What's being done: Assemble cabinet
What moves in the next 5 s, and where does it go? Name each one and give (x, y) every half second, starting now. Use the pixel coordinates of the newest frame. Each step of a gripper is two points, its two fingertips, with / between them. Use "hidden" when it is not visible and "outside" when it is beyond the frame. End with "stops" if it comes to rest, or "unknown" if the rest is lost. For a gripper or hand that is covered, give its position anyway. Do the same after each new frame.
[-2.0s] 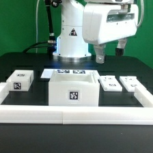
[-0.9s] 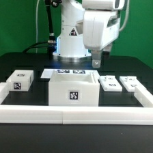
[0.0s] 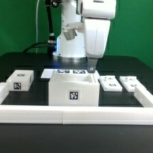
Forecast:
white cabinet body: (74, 89) (74, 89) (74, 89) (74, 89) (74, 89) (73, 88) (73, 87) (74, 89) (86, 92) (101, 96) (107, 96)
gripper: (91, 71)/(90, 62) (89, 72)/(86, 63) (83, 73)/(82, 64) (82, 76)/(81, 66) (83, 84)/(82, 73) (83, 82)/(82, 76) (82, 79)/(82, 79) (82, 79)/(82, 79) (89, 83)/(89, 83) (105, 86)/(105, 86) (112, 87)/(111, 87)

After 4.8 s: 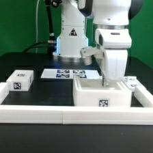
white cabinet body: (102, 96) (114, 97) (122, 98) stops
gripper: (105, 87)/(105, 86) (119, 89)/(119, 88) (125, 89)/(125, 89) (127, 92)/(123, 87) (128, 95)/(121, 84) (127, 81)/(120, 73) (132, 72)/(127, 66) (133, 73)/(129, 66) (138, 78)/(131, 70) (136, 85)/(130, 76) (134, 84)/(130, 77)

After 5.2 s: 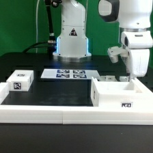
white cabinet door: (132, 84) (132, 83) (132, 76) (123, 72) (120, 72) (121, 74) (120, 74) (120, 73) stops
gripper: (133, 83)/(130, 79) (132, 81)/(131, 80) (132, 77)/(131, 76) (122, 68)/(121, 68) (119, 69)/(119, 69) (120, 71)/(120, 70) (119, 71)/(119, 70) (119, 70)/(119, 69) (119, 70)/(119, 69) (119, 71)/(118, 70) (118, 71)/(117, 70)

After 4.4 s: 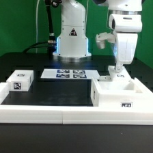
white cabinet door: (119, 74) (119, 73) (119, 72) (118, 71) (119, 72) (120, 73) (121, 74) (121, 76) (129, 82) (130, 84) (132, 87)
gripper: (119, 71)/(118, 70) (119, 71)/(118, 70) (118, 68)/(117, 67) (118, 68)/(117, 67) (118, 69)/(118, 68) (119, 69)/(118, 68) (120, 71)/(120, 70) (120, 73)/(119, 72) (127, 78)/(126, 78) (127, 78)/(126, 78) (130, 83)/(130, 82)

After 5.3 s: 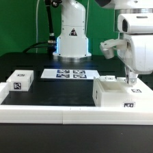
gripper: (131, 84)/(131, 83) (132, 85)/(130, 82) (134, 88)/(127, 80) (133, 79)/(126, 71) (117, 68)/(113, 62) (117, 68)/(112, 62) (111, 69)/(108, 64) (112, 78)/(109, 72) (111, 83)/(108, 75) (110, 82)/(108, 78) (109, 80)/(109, 80)

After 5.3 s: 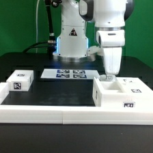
white cabinet door: (110, 82) (105, 75) (103, 72) (105, 72) (106, 73) (106, 75) (106, 76) (107, 79) (109, 82) (111, 85) (113, 87)
gripper: (109, 80)/(109, 79) (106, 69)/(106, 68) (101, 69)/(101, 68) (106, 69)/(105, 68) (105, 69)/(105, 69) (105, 72)/(104, 71) (105, 72)/(104, 71) (106, 76)/(105, 75) (106, 76)/(105, 75) (108, 80)/(108, 79) (110, 83)/(110, 83)

